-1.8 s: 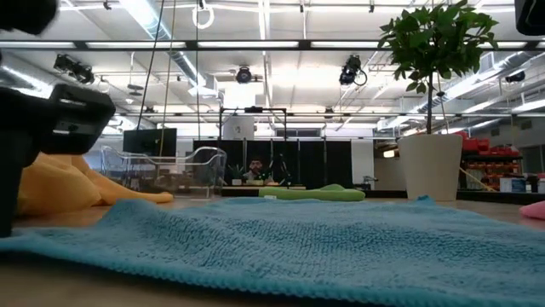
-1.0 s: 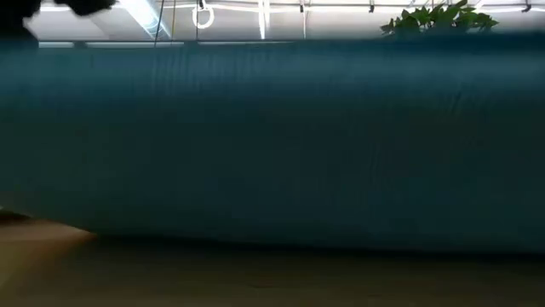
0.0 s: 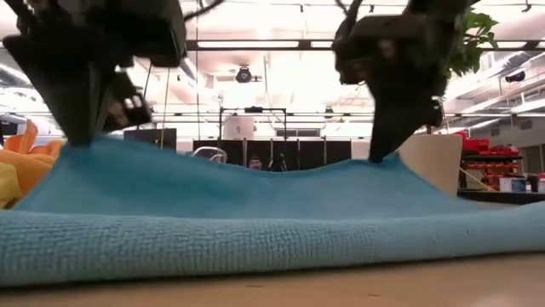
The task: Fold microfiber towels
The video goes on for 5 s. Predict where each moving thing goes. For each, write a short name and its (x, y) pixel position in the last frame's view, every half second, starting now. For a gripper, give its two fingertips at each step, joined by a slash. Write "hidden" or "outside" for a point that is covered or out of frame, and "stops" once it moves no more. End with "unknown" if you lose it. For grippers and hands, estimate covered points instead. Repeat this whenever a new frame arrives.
robot's left gripper: (84, 143)/(84, 143) (145, 150)/(145, 150) (140, 155)/(140, 155) (150, 164)/(150, 163) (147, 174)/(146, 171) (168, 182)/(167, 181) (147, 213)/(146, 212) (192, 147)/(191, 146) (171, 216)/(170, 215) (229, 157)/(229, 155) (248, 205)/(248, 205)
robot's right gripper: (378, 162)/(378, 162) (368, 166)/(368, 166) (377, 163)/(377, 163) (371, 163)/(371, 163) (358, 163)/(363, 165) (392, 155)/(393, 156) (440, 221)/(440, 221) (355, 166)/(355, 166) (415, 211)/(415, 211) (398, 183)/(398, 183) (379, 208)/(379, 208)

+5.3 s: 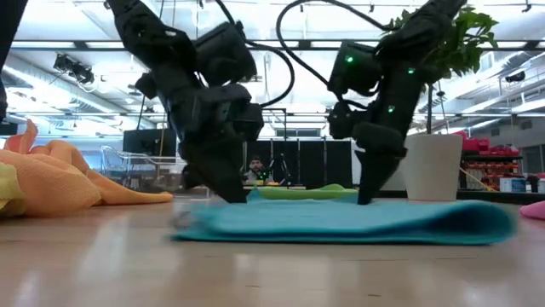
blue microfiber towel: (339, 220) (358, 220) (362, 220) (362, 220) (362, 220) (362, 220) (362, 220) (367, 221) (368, 222) (358, 225) (345, 229)
robot's left gripper: (240, 207)/(240, 206) (245, 130)/(245, 129) (253, 184)/(253, 184) (241, 164)/(241, 163) (244, 148)/(212, 133) (239, 215)/(180, 219) (234, 218)/(184, 222) (242, 248)/(196, 256) (222, 265)/(190, 273) (194, 291)/(164, 301) outside
robot's right gripper: (362, 202)/(362, 202) (406, 151)/(406, 151) (494, 213)/(494, 213) (534, 169)/(530, 171) outside/(518, 154) outside/(485, 185) outside/(491, 186) outside/(493, 191) outside/(492, 203) outside/(497, 249) (528, 258)/(515, 255)

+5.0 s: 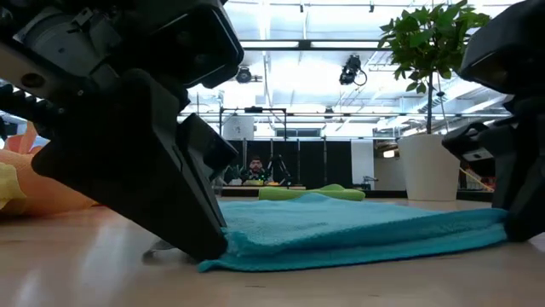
blue microfiber towel: (345, 229) (317, 170) (291, 159) (295, 195) (282, 195) (271, 198) (267, 195) (256, 198) stops
robot's left gripper: outside (132, 222)/(131, 222) (176, 99)/(176, 98) (208, 166)/(208, 166) (205, 171)/(205, 171) (210, 169)/(210, 169) (208, 170)/(208, 170) (207, 171)/(207, 171) (174, 196)/(177, 194) (158, 172)/(161, 168) (205, 182)/(205, 182)
robot's right gripper: (528, 258)/(515, 255) outside (396, 111)/(396, 117) (347, 167)/(349, 170) (321, 167)/(322, 169) (307, 186)/(309, 187) (295, 173)/(297, 173) (282, 205)/(284, 205) (284, 208)/(286, 209) (287, 211)/(289, 212) (287, 212)/(289, 212)

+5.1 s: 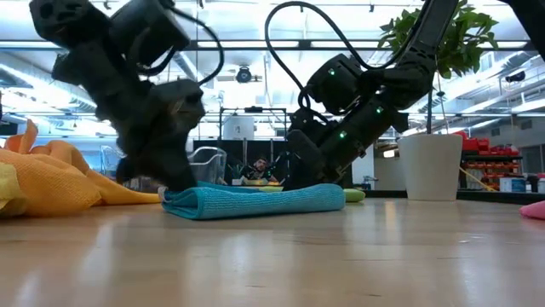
robot's left gripper: (197, 197)/(198, 196) (186, 205)/(186, 205) (185, 206)/(185, 206) (184, 207)/(184, 207) (182, 208)/(182, 208) (231, 155)/(231, 154) (203, 203)/(203, 203) (193, 105)/(186, 98) (190, 185)/(140, 194) (184, 216)/(143, 230) (206, 184)/(179, 186)
robot's right gripper: (287, 212)/(289, 212) (287, 211)/(289, 212) (293, 159)/(302, 169) (315, 179)/(315, 180) (341, 208)/(341, 208) (329, 186)/(329, 186) (341, 198)/(341, 198) (373, 141)/(366, 144) (390, 205)/(361, 192) (365, 221)/(343, 208) (361, 222)/(344, 212)

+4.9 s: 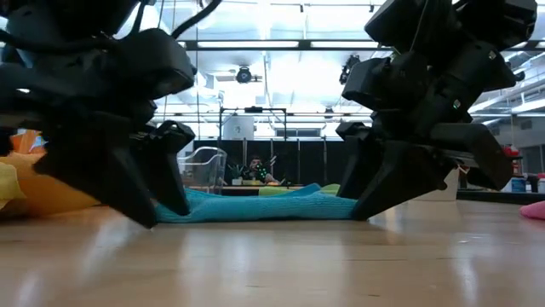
blue microfiber towel: (260, 206) (259, 206) (260, 206) (268, 204) (301, 153) (306, 150) (312, 175) (305, 156) (301, 157) (302, 170) (304, 175)
robot's left gripper: (189, 213)/(161, 221) (176, 210)/(146, 220) (175, 226)/(157, 234) (174, 220)/(174, 220) (256, 105)/(256, 105) (272, 129)/(272, 128) (277, 169)/(278, 169) (278, 125)/(278, 125) (266, 128)/(266, 128) (266, 152)/(266, 152) (263, 170)/(263, 170)
robot's right gripper: (361, 222)/(343, 212) (362, 223)/(345, 213) (363, 224)/(349, 216) (359, 213)/(359, 213) (348, 117)/(348, 118) (340, 134)/(340, 134) (358, 187)/(358, 187) (336, 131)/(336, 131) (331, 135)/(331, 135) (342, 164)/(342, 164) (348, 176)/(348, 176)

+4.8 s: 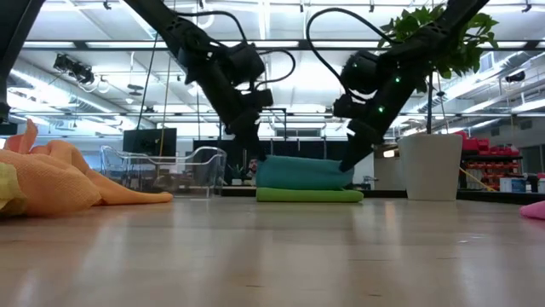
blue microfiber towel: (304, 174) (305, 177) (306, 181) (307, 184) stops
pink microfiber towel: (535, 211) (535, 211) (535, 211) (535, 211) (535, 211) (535, 211) (535, 211) (533, 212) (512, 212) (491, 212) (482, 212)
robot's left gripper: (263, 161)/(263, 161) (262, 171)/(263, 171) (255, 164)/(260, 164) (267, 183)/(267, 183) (253, 134)/(253, 134) (145, 140)/(148, 139) (204, 146)/(208, 132) (213, 114)/(210, 87) (208, 117)/(217, 95) (354, 136)/(373, 120) (394, 193)/(409, 193)
robot's right gripper: (344, 170)/(344, 170) (347, 176)/(347, 176) (341, 157)/(345, 160) (338, 173)/(339, 173) (340, 136)/(340, 136) (330, 101)/(330, 101) (526, 150)/(527, 150) outside (347, 121)/(348, 127) outside outside

